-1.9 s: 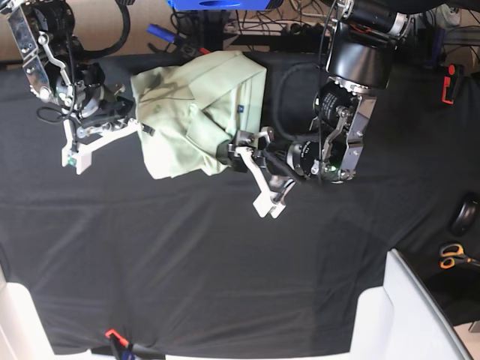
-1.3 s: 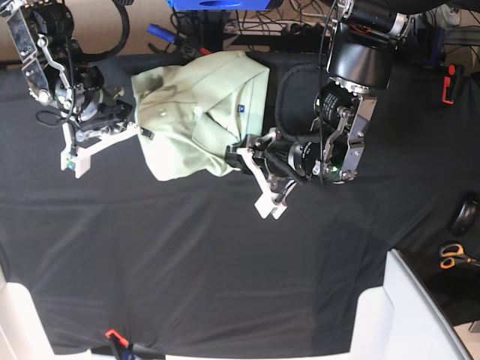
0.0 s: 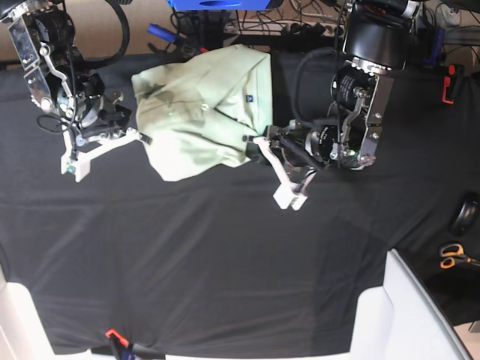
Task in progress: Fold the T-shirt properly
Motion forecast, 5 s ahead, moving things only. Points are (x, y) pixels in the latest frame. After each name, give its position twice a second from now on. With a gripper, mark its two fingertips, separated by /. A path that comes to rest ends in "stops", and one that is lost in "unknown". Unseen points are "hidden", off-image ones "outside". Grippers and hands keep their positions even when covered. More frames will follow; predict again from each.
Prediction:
robot's left gripper: (253, 147)/(250, 146) (268, 143)/(265, 143) (336, 166)/(314, 168) (450, 131)/(450, 131) (420, 128)/(420, 128) (336, 101)/(315, 105) (333, 100)/(310, 109) (285, 86)/(262, 96) (248, 90)/(225, 96) (241, 90)/(219, 93) (224, 87)/(220, 88)
robot's right gripper: (124, 136)/(123, 135) (125, 136)/(124, 136) (132, 153)/(131, 153) (204, 170)/(203, 170) (182, 174)/(182, 174) (151, 182)/(147, 181) (151, 174)/(147, 174) (155, 165)/(151, 165) (158, 151)/(153, 151) (158, 151)/(153, 151) (156, 157)/(152, 157)

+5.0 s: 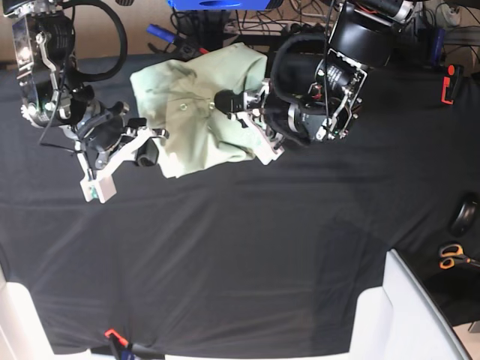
light green collared T-shirt: (200, 111) (216, 132) (233, 153) (238, 170) (236, 183) (233, 196) (237, 203) stops
robot's left gripper: (224, 87)/(220, 88) (230, 99)/(226, 99) (255, 151)/(252, 148) (265, 193)/(263, 189) (247, 215)/(245, 211) (248, 213)/(246, 208) (264, 248)/(260, 216) (251, 270)/(238, 246) (325, 207)/(324, 207) (265, 222)/(264, 222) (240, 218)/(240, 218)
robot's right gripper: (156, 157)/(152, 157) (142, 158)/(137, 158) (137, 157)/(133, 157) (137, 157)/(133, 157) (136, 160)/(132, 160) (136, 165)/(132, 165) (136, 165)/(132, 164) (139, 160)/(135, 160) (147, 152)/(143, 153) (185, 160)/(169, 168) (204, 139)/(177, 162)

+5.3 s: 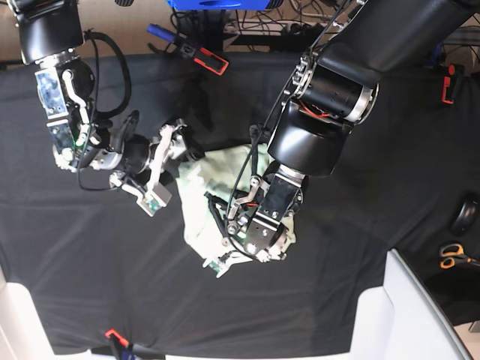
robot's left gripper: (241, 219)/(240, 219) (241, 218)/(240, 217) (241, 218)/(240, 217) (241, 218)/(240, 217) (241, 218)/(241, 218) (251, 234)/(250, 234) (250, 185)/(249, 184) (266, 157)/(265, 157) (273, 192)/(273, 191) (278, 176)/(278, 175) (339, 219)/(338, 219)
robot's right gripper: (200, 153)/(173, 173) (211, 154)/(185, 174) (201, 152)/(196, 157) (193, 149)/(192, 150) (190, 165)/(189, 166) (207, 181)/(204, 184) (203, 172)/(201, 175) (190, 154)/(187, 156) (190, 180)/(188, 183) (168, 184)/(165, 186) (207, 209)/(204, 211)

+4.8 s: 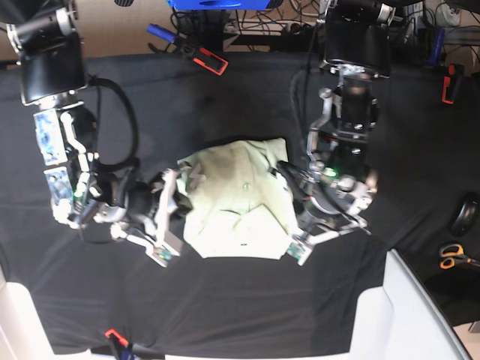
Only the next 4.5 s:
robot's left gripper: (307, 206)/(306, 205) (377, 218)/(377, 217) (375, 210)/(374, 210) (362, 207)/(362, 206) (268, 183)/(267, 183) (287, 149)/(287, 148) (325, 160)/(324, 159) (324, 58)/(323, 57) outside outside
robot's right gripper: (189, 203)/(186, 206) (232, 187)/(229, 189) (198, 169)/(196, 171) (208, 174)/(205, 176) (193, 189)/(190, 191) (177, 181)/(174, 183) (147, 169)/(144, 171) (132, 59)/(129, 62) outside outside

